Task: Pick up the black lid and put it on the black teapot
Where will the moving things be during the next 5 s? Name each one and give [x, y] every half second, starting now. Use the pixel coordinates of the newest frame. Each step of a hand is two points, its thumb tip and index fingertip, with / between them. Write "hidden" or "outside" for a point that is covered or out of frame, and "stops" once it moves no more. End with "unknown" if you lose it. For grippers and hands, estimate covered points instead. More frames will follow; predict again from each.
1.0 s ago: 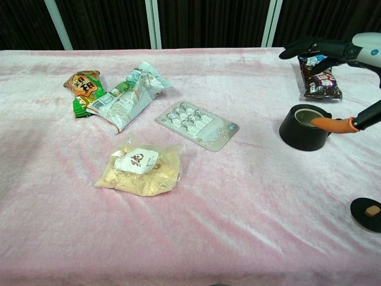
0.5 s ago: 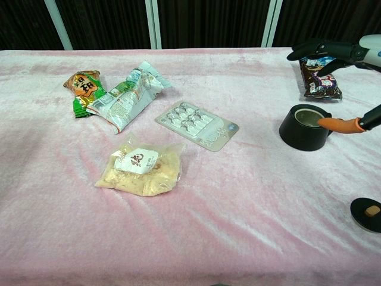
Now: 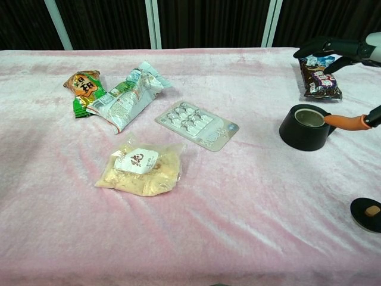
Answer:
black lid with wooden knob: [370, 215] [370, 215] [370, 215] [370, 215] [370, 215] [370, 214] [370, 213] [370, 213] [370, 214] [370, 205] [374, 177]
robot hand: [324, 119]/[294, 57] [349, 126]/[320, 66] [374, 181]/[352, 143] [379, 211]/[360, 185] [373, 218]/[359, 199] [372, 214]/[365, 204] [374, 214]/[368, 204] [377, 213]/[371, 203] [373, 215]/[367, 205] [372, 205]/[367, 196] [378, 177]/[373, 169]

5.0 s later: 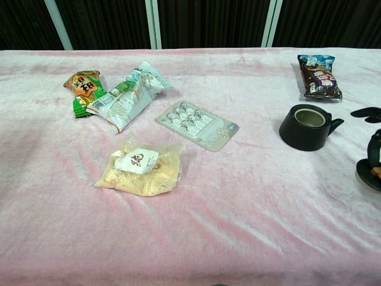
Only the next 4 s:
black lid with wooden knob: [374, 175] [344, 100] [316, 92] [314, 107] [314, 111] [312, 115] stops
robot hand: [378, 175]/[374, 167] [345, 96]/[340, 89] [312, 88]/[310, 83] [311, 103]/[310, 99] [311, 107]/[310, 103] [309, 112]/[308, 107] [308, 113]/[305, 105] [309, 113]/[298, 86] [357, 82]/[344, 29]

